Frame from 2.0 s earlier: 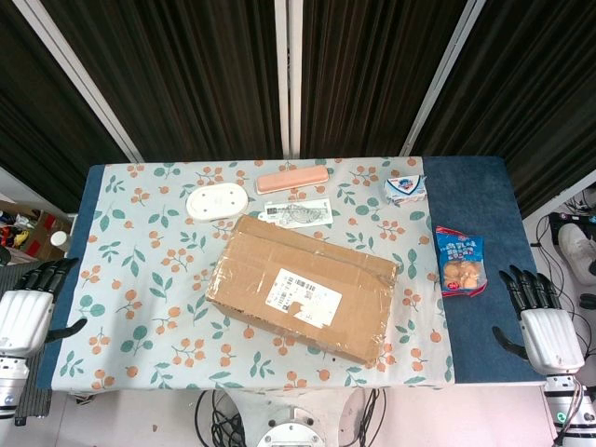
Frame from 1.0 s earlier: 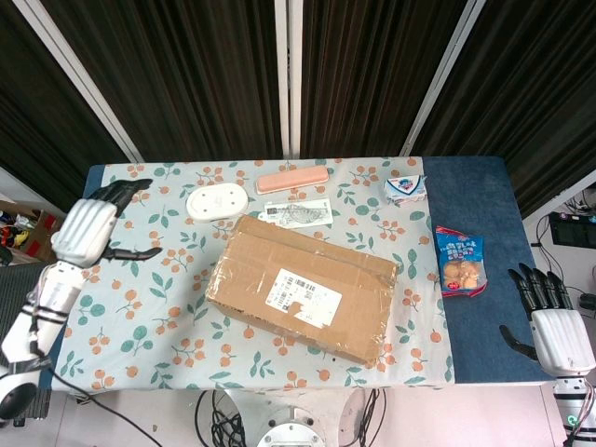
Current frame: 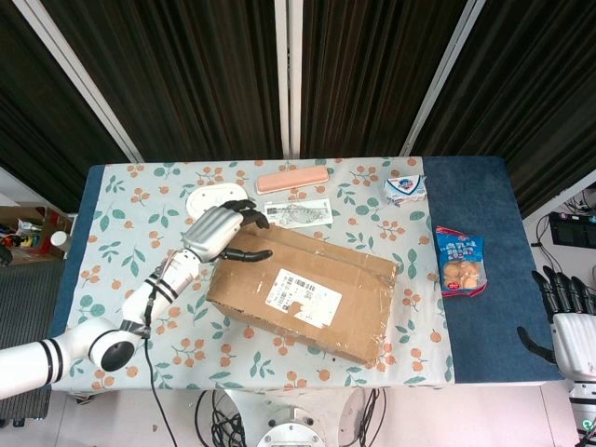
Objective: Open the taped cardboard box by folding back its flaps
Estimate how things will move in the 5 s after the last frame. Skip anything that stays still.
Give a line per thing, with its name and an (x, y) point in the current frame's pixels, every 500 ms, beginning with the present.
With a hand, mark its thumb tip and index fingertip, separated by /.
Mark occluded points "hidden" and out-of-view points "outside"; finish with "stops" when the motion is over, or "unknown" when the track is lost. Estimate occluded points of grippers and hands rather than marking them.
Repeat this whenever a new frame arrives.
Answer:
left robot hand: (272, 252)/(267, 227) (276, 260)/(270, 237) (274, 263)/(269, 238) (248, 269)/(249, 242) (196, 286)/(202, 260) (115, 291)/(125, 255) (85, 305)/(58, 248) (73, 305)/(47, 252) (73, 305)/(47, 252) (74, 308)/(50, 255) (77, 308)/(53, 256)
right robot hand: (519, 328)/(533, 271) (522, 325)/(537, 269) (519, 324)/(535, 268) (509, 324)/(522, 268) (501, 324)/(511, 269) (482, 322)/(488, 265) (409, 324)/(388, 265) (353, 333)/(321, 277) (338, 336)/(308, 281) (346, 324)/(320, 268) (363, 283)/(340, 227)

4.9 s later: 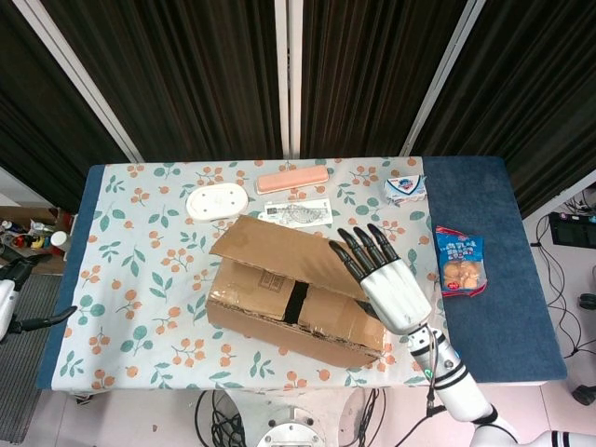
brown cardboard box: (301, 291) (304, 278) (302, 286) (302, 290) stops
left robot hand: (76, 308)/(52, 256) (79, 305)/(55, 254) (88, 299)/(66, 246) (133, 287)/(120, 227) (243, 290)/(248, 228) (313, 315)/(332, 257) (323, 332)/(337, 289) (310, 322)/(317, 279) (297, 322)/(305, 278) (291, 318)/(298, 272) (272, 303)/(276, 254)
right robot hand: (356, 300)/(330, 243) (393, 218)/(379, 163) (416, 214)/(408, 158) (465, 229)/(468, 169) (544, 258)/(572, 202) (576, 272)/(594, 221) (579, 277)/(594, 224) (580, 275)/(594, 224) (580, 275)/(594, 223) (583, 273)/(594, 222) (580, 273)/(594, 219)

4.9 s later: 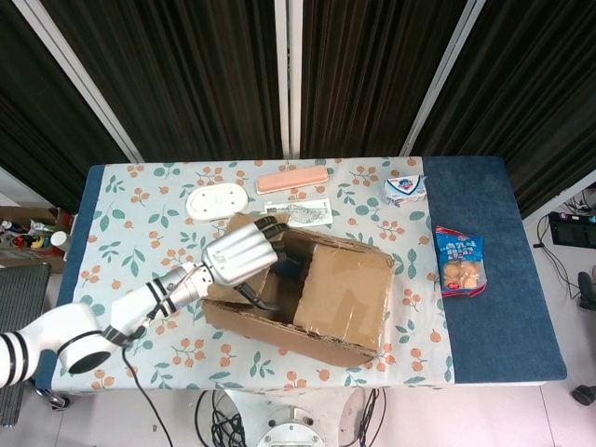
brown cardboard box: (298, 290) (297, 290) (296, 290) (295, 290) (296, 290) (296, 290) (296, 290) (301, 290) (306, 291) stops
left robot hand: (277, 308)/(283, 260) (252, 284)/(250, 232) (210, 255)/(198, 212) (156, 237)/(138, 196) (70, 269)/(51, 206) (56, 289)/(30, 230) (59, 291)/(32, 233) (67, 290)/(41, 234) (78, 289)/(54, 233) (92, 288)/(72, 232) (109, 285)/(91, 228)
right robot hand: (582, 273)/(594, 220) (574, 273)/(594, 214) (555, 274)/(571, 214) (518, 273)/(519, 216) (402, 268)/(363, 232) (308, 277)/(279, 263) (297, 285)/(277, 279) (313, 282)/(299, 276) (335, 274)/(324, 265) (395, 266)/(379, 264) (518, 291)/(496, 286)

